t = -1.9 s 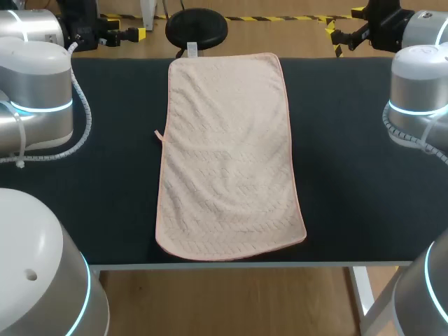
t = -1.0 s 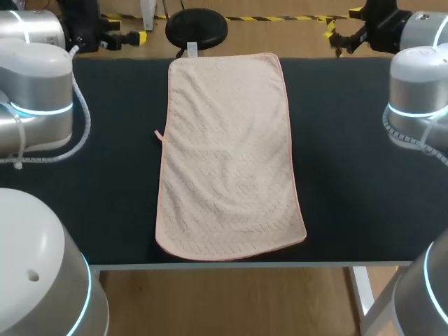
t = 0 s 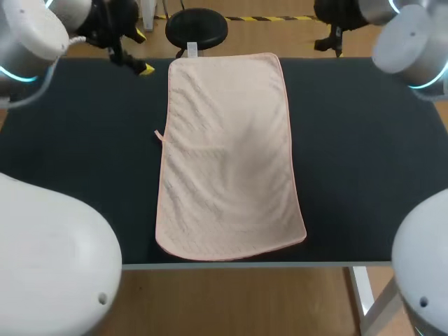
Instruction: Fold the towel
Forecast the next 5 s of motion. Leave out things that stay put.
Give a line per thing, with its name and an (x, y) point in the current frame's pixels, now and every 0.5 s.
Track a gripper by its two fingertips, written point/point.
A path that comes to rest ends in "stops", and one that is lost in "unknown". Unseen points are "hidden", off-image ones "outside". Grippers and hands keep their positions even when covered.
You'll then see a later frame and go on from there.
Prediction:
robot's left gripper: (146, 42)/(153, 69) (148, 52)/(149, 77) (153, 65)/(151, 91) (162, 77)/(165, 100) (171, 93)/(173, 116) (174, 101)/(175, 123) (178, 109)/(179, 131) (177, 116)/(177, 137) (178, 121)/(177, 142) stops
robot's right gripper: (308, 45)/(312, 11) (296, 49)/(300, 17) (289, 66)/(291, 38) (282, 88)/(283, 61) (278, 106)/(280, 80) (280, 120)/(281, 95) (281, 127)/(282, 103) (280, 136)/(279, 112) (280, 140)/(279, 116) (279, 146)/(278, 122) (281, 144)/(279, 124)

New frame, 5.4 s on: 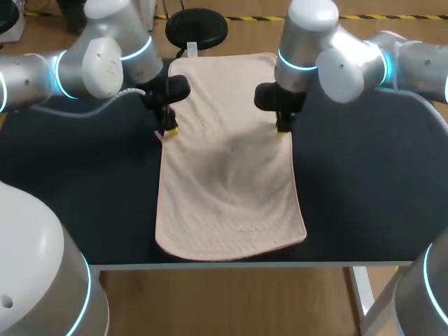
pink towel: (228, 160) (228, 159) (228, 158) (228, 158) (228, 158) (228, 158) (228, 157) (226, 150) (221, 121) (219, 89) (220, 54)
robot's left gripper: (178, 129)/(178, 133) (177, 131)/(177, 131) (173, 122)/(173, 122) (181, 124)/(179, 139) (178, 126)/(178, 147) (179, 132)/(179, 140) (176, 128)/(176, 128) (170, 103)/(170, 103) (162, 66)/(162, 66) (159, 13)/(159, 13) outside
robot's right gripper: (279, 136)/(278, 129) (277, 130)/(277, 129) (282, 119)/(282, 119) (276, 122)/(276, 122) (277, 122)/(277, 122) (278, 122)/(278, 122) (277, 121)/(277, 121) (281, 102)/(281, 101) (281, 63)/(281, 63) (283, 13)/(283, 13) outside

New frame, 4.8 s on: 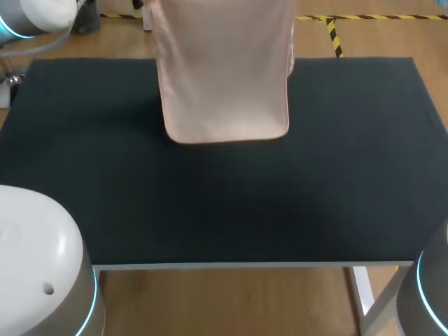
pink towel: (222, 66) (218, 36) (219, 22) (221, 35) (220, 57) (217, 78) (221, 91) (222, 98) (222, 104) (222, 102) (222, 99)
robot's left gripper: outside outside outside outside (154, 14)/(154, 14) (151, 47)/(151, 47) (161, 57)/(161, 57) (168, 62)/(168, 62) (174, 78)/(174, 78) (173, 70)/(173, 71) (169, 70)/(169, 70)
robot's right gripper: outside outside outside outside (277, 10)/(277, 10) (276, 44)/(276, 43) (275, 55)/(275, 55) (274, 64)/(274, 63) (273, 77)/(273, 77) (272, 73)/(272, 73) (278, 68)/(278, 68)

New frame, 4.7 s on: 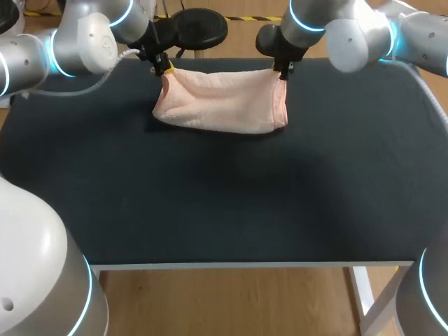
robot's left gripper: (173, 69)/(173, 69) (167, 69)/(167, 69) (166, 66)/(168, 74) (155, 53)/(166, 73) (140, 42)/(150, 56) (125, 48)/(125, 67) (124, 49)/(120, 67) stops
robot's right gripper: (274, 72)/(274, 72) (276, 68)/(276, 68) (275, 73)/(276, 64) (264, 76)/(271, 52) (264, 58)/(281, 38) (266, 60)/(284, 40) (266, 59)/(283, 39) (269, 57)/(291, 43) (268, 78)/(295, 77) (275, 77)/(299, 88) (276, 90)/(297, 98)

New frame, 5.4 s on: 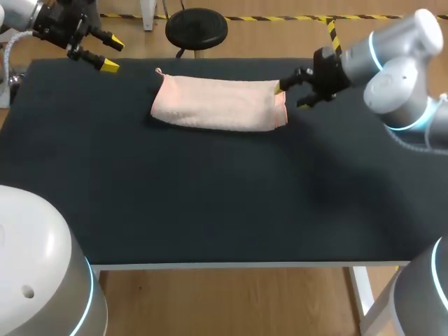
pink towel: (220, 104) (220, 104) (220, 104) (220, 104) (220, 104) (219, 104) (217, 102) (206, 98) (196, 96) (187, 95) (185, 94)
robot's right gripper: (274, 94)/(294, 105) (273, 101)/(292, 114) (271, 100)/(288, 114) (266, 100)/(282, 114) (258, 99)/(274, 114) (258, 102)/(269, 113) (259, 100)/(260, 101) (235, 83)/(237, 84) (197, 84)/(199, 84) (181, 85)/(183, 85) (167, 83)/(175, 81)

